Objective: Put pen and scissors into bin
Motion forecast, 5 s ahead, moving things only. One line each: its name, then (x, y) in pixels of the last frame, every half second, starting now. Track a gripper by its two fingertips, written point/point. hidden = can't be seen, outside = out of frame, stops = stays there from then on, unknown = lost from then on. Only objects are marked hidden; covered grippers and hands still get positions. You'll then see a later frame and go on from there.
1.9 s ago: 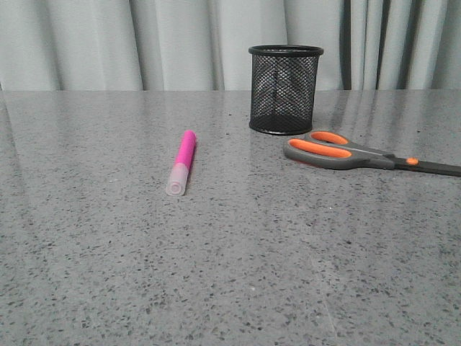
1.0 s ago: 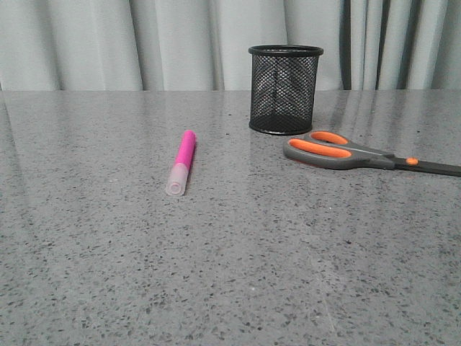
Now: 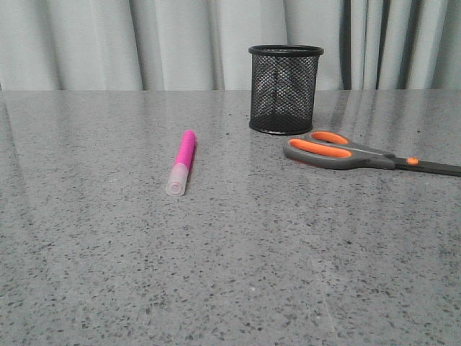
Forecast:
pink pen: (182, 162) (182, 162) (182, 162) (182, 162) (182, 162) (182, 162) (182, 162) (182, 162) (175, 160) (170, 8) (269, 2)
robot's left gripper: outside outside outside outside outside (88, 55)/(119, 52) (187, 135)/(217, 142) (188, 154)/(213, 166) (196, 160)/(202, 162) outside outside

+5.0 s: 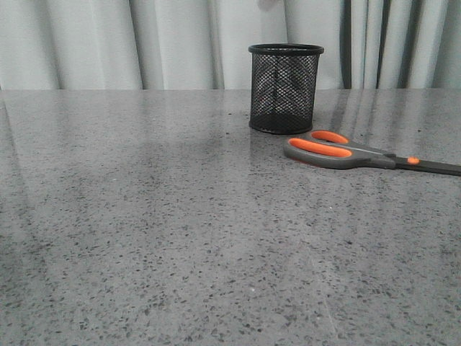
pink pen: (269, 2) (305, 35) (302, 45) (290, 76) stops
grey and orange scissors: (360, 155) (360, 155) (360, 155) (360, 155) (360, 155) (360, 155) (360, 155) (360, 155) (359, 154) (353, 121) (376, 12)
robot's left gripper: outside (327, 21)/(334, 21) (327, 27)/(335, 26) (313, 19)/(338, 18) outside outside outside stops
robot's right gripper: outside outside outside outside outside outside (387, 137)/(405, 119) (372, 171)/(385, 151) (370, 165)/(376, 156) (360, 127)/(367, 122) outside

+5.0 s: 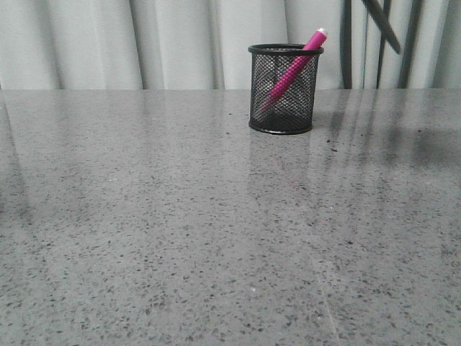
grey and orange scissors: (376, 12) (316, 8) (281, 16) (273, 23) (269, 30) (268, 36) (270, 48) (272, 54) stops
robot's right gripper: outside outside (266, 0)/outside (256, 13)/(270, 11) (249, 22)/(263, 20) (254, 29)/(267, 28) (251, 30)/(272, 29) (250, 21)/(277, 19) outside outside outside

